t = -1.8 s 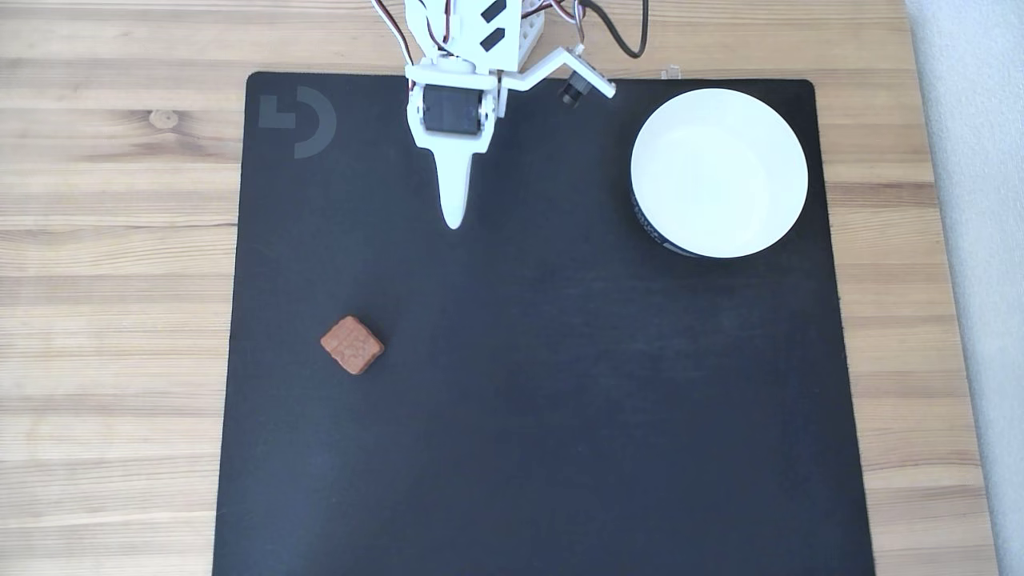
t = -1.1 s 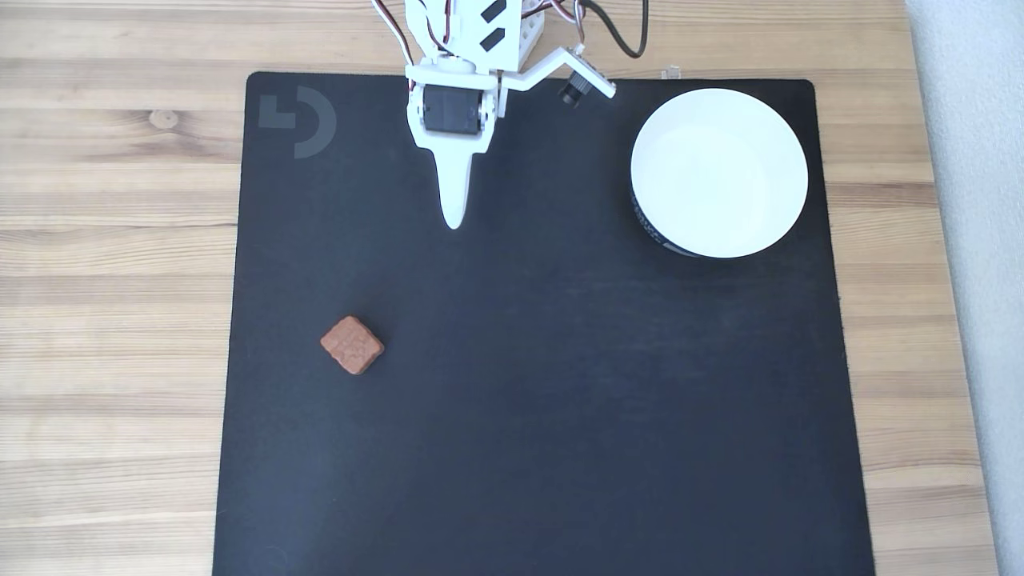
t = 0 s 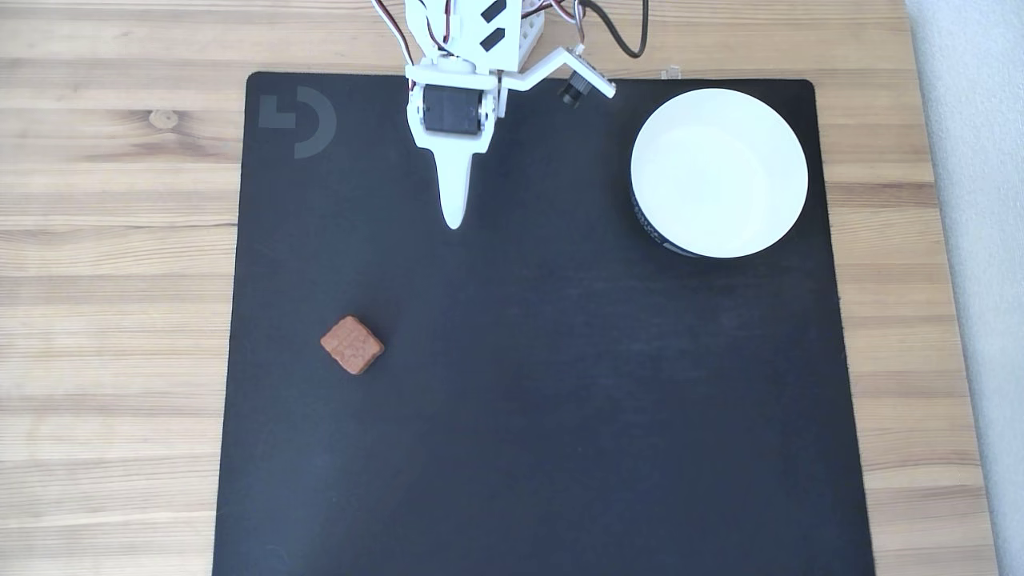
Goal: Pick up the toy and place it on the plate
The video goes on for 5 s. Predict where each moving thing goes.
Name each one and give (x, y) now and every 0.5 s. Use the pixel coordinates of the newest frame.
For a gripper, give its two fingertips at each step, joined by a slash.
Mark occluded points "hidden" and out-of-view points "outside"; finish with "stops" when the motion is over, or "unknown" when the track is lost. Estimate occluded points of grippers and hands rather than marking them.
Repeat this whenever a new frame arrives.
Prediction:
gripper: (452, 226)/(452, 226) (452, 226)/(452, 226) (452, 226)/(452, 226) (452, 226)/(452, 226) (440, 223)/(440, 223) (389, 231)/(388, 231) (298, 287)/(298, 287) (259, 361)/(259, 362) (330, 360)/(330, 360) (346, 330)/(346, 330) (347, 330)/(347, 330)

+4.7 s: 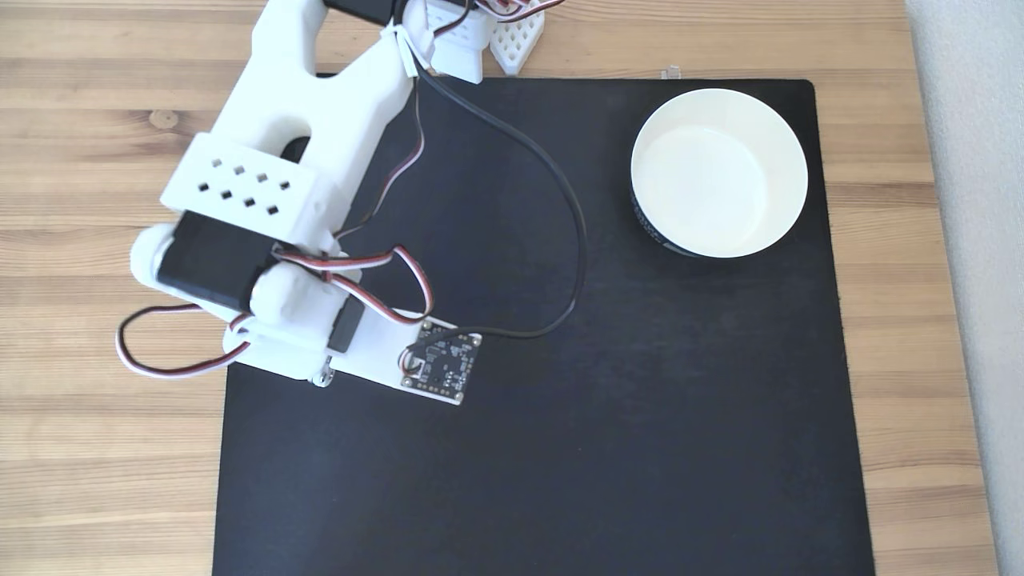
gripper: (346, 330)/(346, 330) (347, 333)/(329, 366) (348, 329)/(317, 389) (357, 324)/(300, 361) (358, 324)/(299, 357) (379, 322)/(326, 355) (388, 316)/(337, 348) (393, 317)/(345, 348) (386, 322)/(373, 330) (387, 325)/(373, 334) (415, 381)/(400, 393)

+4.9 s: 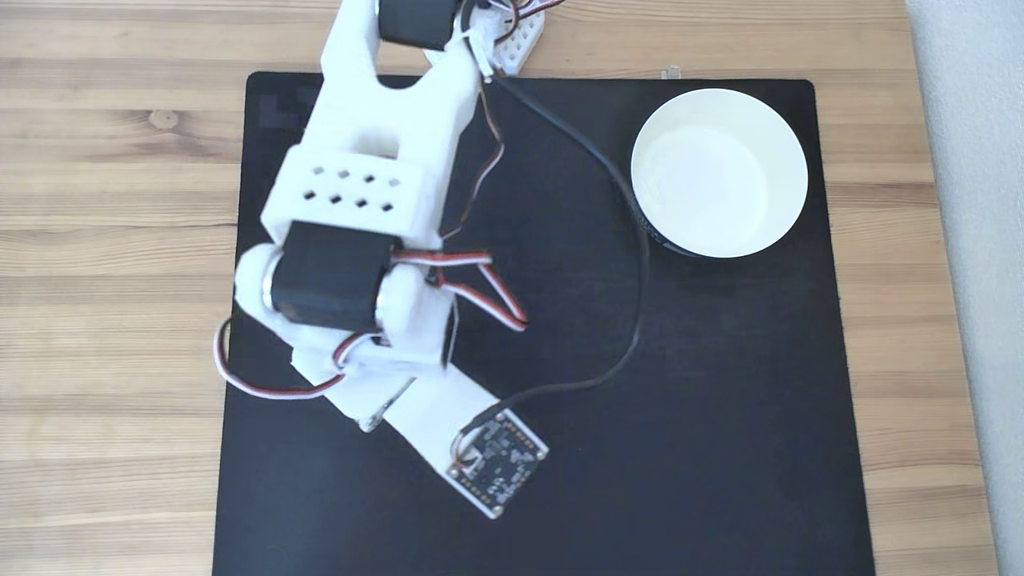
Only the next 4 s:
brown toy block: hidden (542, 326) (633, 257) (701, 177) (689, 165) (699, 193) (706, 210) stops
gripper: (411, 376)/(396, 388) (481, 361)/(466, 376) (654, 246)/(647, 259) (706, 149)/(703, 161) (680, 146)/(677, 163) (678, 150)/(672, 176) (547, 234)/(546, 235) (454, 232)/(454, 232) (454, 227)/(454, 227)

